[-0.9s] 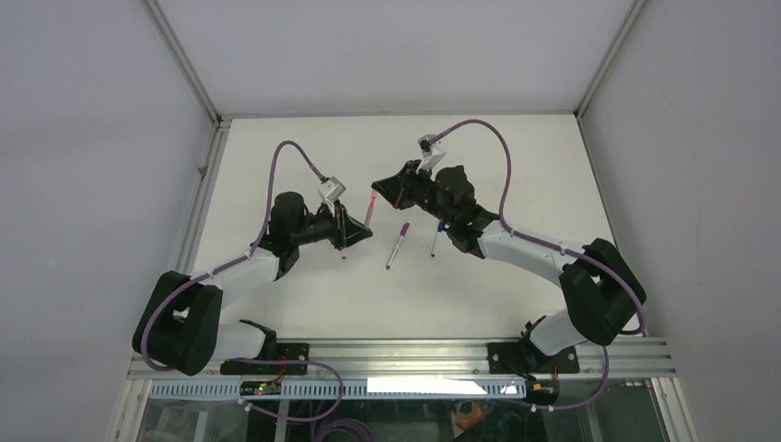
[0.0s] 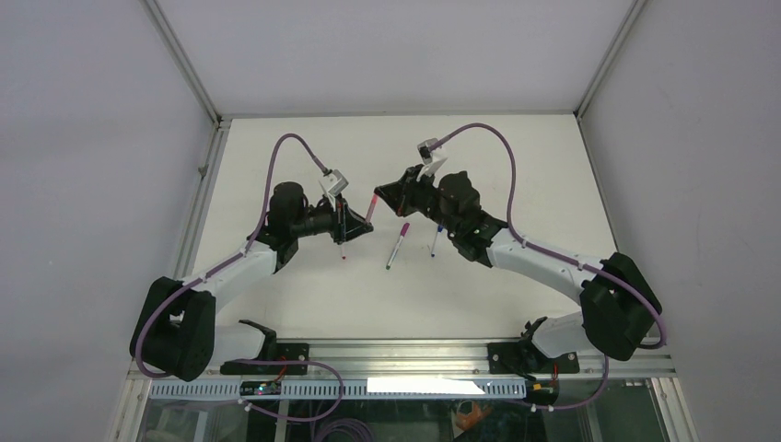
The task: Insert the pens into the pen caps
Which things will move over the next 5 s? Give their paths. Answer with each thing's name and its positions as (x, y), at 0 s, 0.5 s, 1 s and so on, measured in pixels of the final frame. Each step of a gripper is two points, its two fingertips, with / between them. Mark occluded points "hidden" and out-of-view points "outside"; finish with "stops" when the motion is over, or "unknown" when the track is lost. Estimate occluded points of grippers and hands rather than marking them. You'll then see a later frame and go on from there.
pink pen: (370, 214) (369, 212) (369, 199) (371, 199) (369, 203) (367, 205) (366, 201) (363, 195) (355, 192) (351, 192) (348, 195)
robot's left gripper: (370, 223)/(372, 225) (368, 219)/(370, 222) (368, 217)/(370, 219) (370, 217)/(372, 219) (370, 217)/(372, 219) (367, 218)/(369, 221) (366, 214)/(369, 216) (363, 207)/(365, 209) (356, 202)/(359, 205) (351, 197)/(354, 199) (350, 201)/(353, 202)
robot's right gripper: (377, 190)/(377, 190) (376, 192)/(380, 190) (370, 197)/(386, 190) (369, 189)/(385, 183) (369, 177)/(369, 177) (368, 181)/(368, 181) (367, 177)/(367, 177) (365, 171)/(366, 171) (358, 172)/(358, 172) (350, 171)/(350, 171) (345, 177)/(346, 177)

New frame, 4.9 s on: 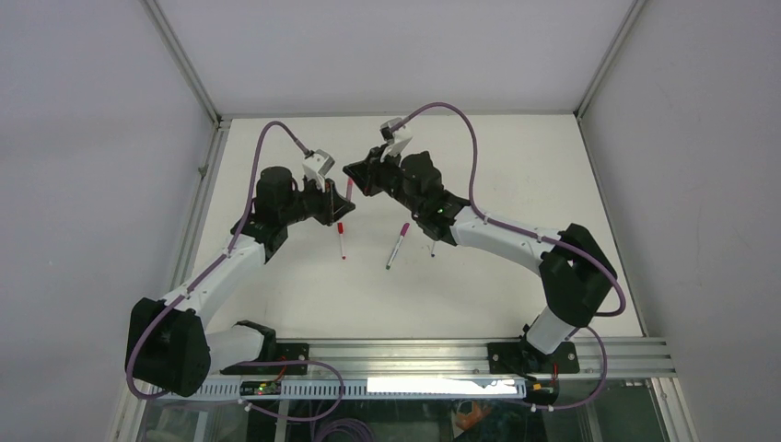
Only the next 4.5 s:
pink pen: (349, 193) (345, 200) (342, 209) (357, 215) (376, 223) (395, 228) (403, 234) (411, 240) stops
robot's left gripper: (351, 199)/(353, 201) (348, 201)/(351, 202) (345, 207)/(348, 208) (342, 204)/(345, 205) (338, 140)/(338, 141) (346, 162)/(347, 162) (343, 189)/(344, 189) (336, 197)/(340, 198) (324, 195)/(335, 198) (292, 181)/(325, 182)
robot's right gripper: (347, 174)/(347, 174) (341, 181)/(341, 180) (338, 191)/(338, 191) (340, 201)/(340, 201) (381, 254)/(383, 253) (390, 201)/(392, 201) (419, 207)/(420, 207) (418, 221)/(427, 222) (420, 204)/(440, 206) (454, 184)/(478, 191)

